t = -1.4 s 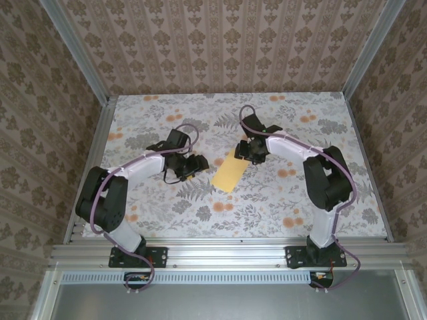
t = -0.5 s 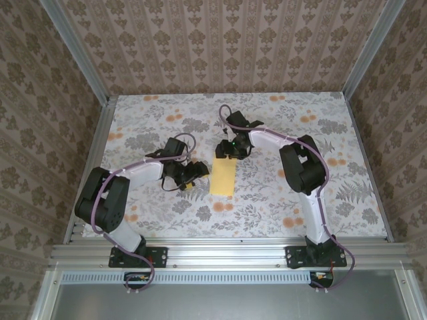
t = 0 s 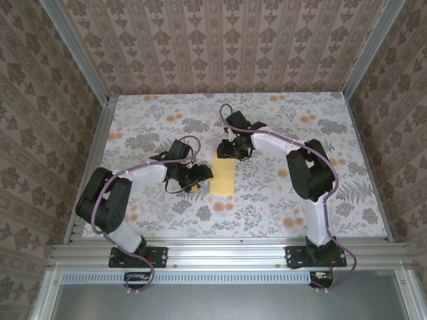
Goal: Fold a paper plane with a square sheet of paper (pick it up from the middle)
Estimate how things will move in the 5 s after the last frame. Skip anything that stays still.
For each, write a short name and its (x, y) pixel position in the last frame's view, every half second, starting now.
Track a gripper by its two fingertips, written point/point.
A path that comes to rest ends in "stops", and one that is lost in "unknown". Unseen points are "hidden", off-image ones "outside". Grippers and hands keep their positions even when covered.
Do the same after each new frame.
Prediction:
robot's left gripper: (200, 186)/(211, 179) (205, 192)/(216, 184) (209, 193)/(220, 184) (213, 189)/(223, 182) (222, 181)/(231, 174) (225, 187)/(234, 180) (215, 185)/(218, 183) (212, 186)/(213, 185) (211, 185)/(219, 181) (216, 178)/(222, 174) (220, 177)/(226, 174)
robot's right gripper: (220, 156)/(229, 157) (224, 162)/(233, 163) (225, 162)/(234, 163) (225, 162)/(234, 163) (225, 162)/(234, 164) (225, 162)/(234, 164) (225, 161)/(234, 163) (226, 164)/(231, 165) (228, 171)/(232, 172) stops

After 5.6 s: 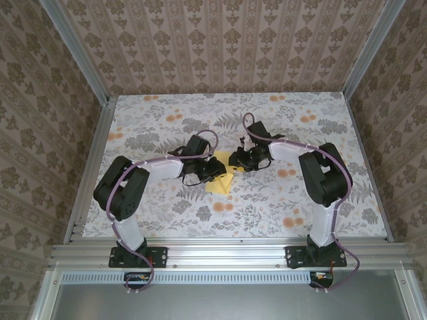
robot's left gripper: (222, 175)/(225, 173) (222, 176)/(225, 174) (222, 176)/(225, 174) (218, 181)/(224, 176) (216, 186)/(220, 183) (215, 186)/(218, 185) (215, 188)/(216, 187) (215, 188)/(216, 188) (216, 179)/(218, 178) (214, 184)/(215, 184) (215, 185)/(215, 185)
robot's right gripper: (229, 166)/(234, 168) (230, 173)/(236, 175) (230, 175)/(233, 177) (231, 174)/(231, 174) (231, 172)/(231, 172) stops

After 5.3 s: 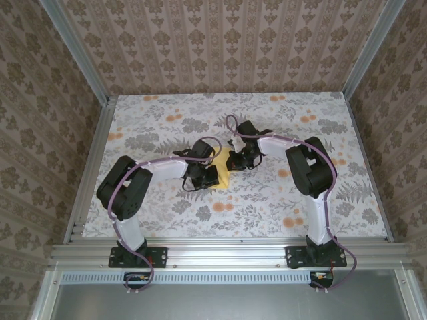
robot's left gripper: (215, 185)/(215, 185) (215, 185)/(215, 185) (215, 186)/(216, 185) (215, 186)/(216, 185) (220, 176)/(222, 175) (222, 175)/(223, 175) (220, 175)/(222, 174) (220, 176)/(221, 175) stops
robot's right gripper: (228, 170)/(228, 170) (227, 170)/(227, 170) (227, 170)/(227, 170) (227, 170)/(227, 170) (227, 170)/(227, 170) (227, 170)/(227, 170) (227, 170)/(227, 170) (227, 170)/(227, 170) (226, 169)/(226, 169) (225, 169)/(227, 169) (228, 160)/(231, 161)

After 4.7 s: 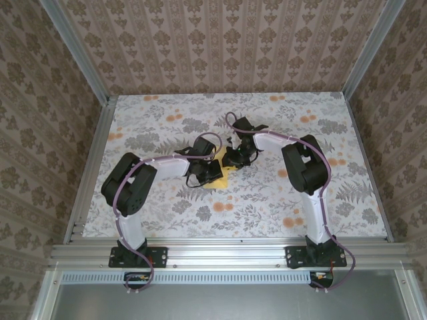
robot's left gripper: (219, 178)/(220, 178) (219, 178)/(219, 178) (219, 178)/(219, 178) (219, 179)/(219, 178) (219, 178)/(219, 178) (219, 178)/(220, 178) (219, 178)/(219, 178) (219, 178)/(219, 178) (214, 176)/(215, 175) (205, 171)/(206, 170) (209, 165)/(210, 164)
robot's right gripper: (224, 167)/(227, 168) (230, 164)/(232, 165) (224, 181)/(225, 181) (225, 186)/(225, 186) stops

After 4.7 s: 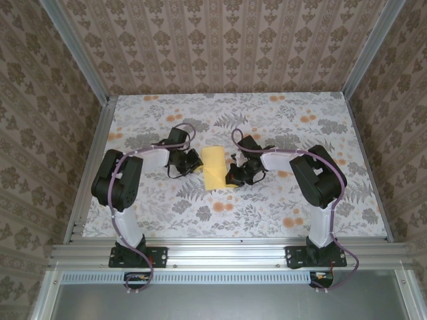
robot's left gripper: (200, 167)/(201, 166) (215, 170)/(216, 169) (212, 171)/(213, 171) (207, 170)/(208, 169) (208, 170)/(208, 169) (208, 170)/(208, 169) (208, 170)/(208, 169) (208, 170)/(208, 170) (208, 170)/(208, 170) (207, 169)/(209, 168) (200, 161)/(207, 156)
robot's right gripper: (227, 186)/(227, 186) (227, 186)/(227, 186) (227, 186)/(228, 186) (227, 186)/(228, 186) (227, 180)/(228, 181) (219, 166)/(220, 167) (217, 173)/(217, 173) (216, 177)/(216, 177) (225, 183)/(225, 183) (234, 183)/(236, 184) (221, 161)/(224, 161)

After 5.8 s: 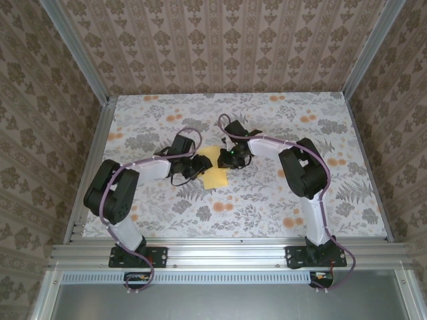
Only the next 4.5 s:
yellow paper sheet: (212, 167) (213, 166) (210, 166) (198, 161) (179, 150) (190, 158) (200, 165) (196, 165) stops
robot's left gripper: (203, 172)/(210, 167) (208, 171)/(214, 166) (211, 167)/(212, 166) (194, 153)/(194, 153) (186, 145)/(186, 145) (211, 165)/(212, 165) (221, 168)/(231, 172) (199, 154)/(212, 152) (186, 166)/(198, 161) (193, 165)/(200, 161)
robot's right gripper: (220, 167)/(223, 168) (221, 166)/(223, 167) (220, 165)/(223, 166) (246, 137)/(258, 144) (267, 143)/(281, 151) (277, 142)/(291, 151) (278, 145)/(292, 154) (246, 149)/(258, 154) (213, 158)/(223, 157) (219, 160)/(227, 160)

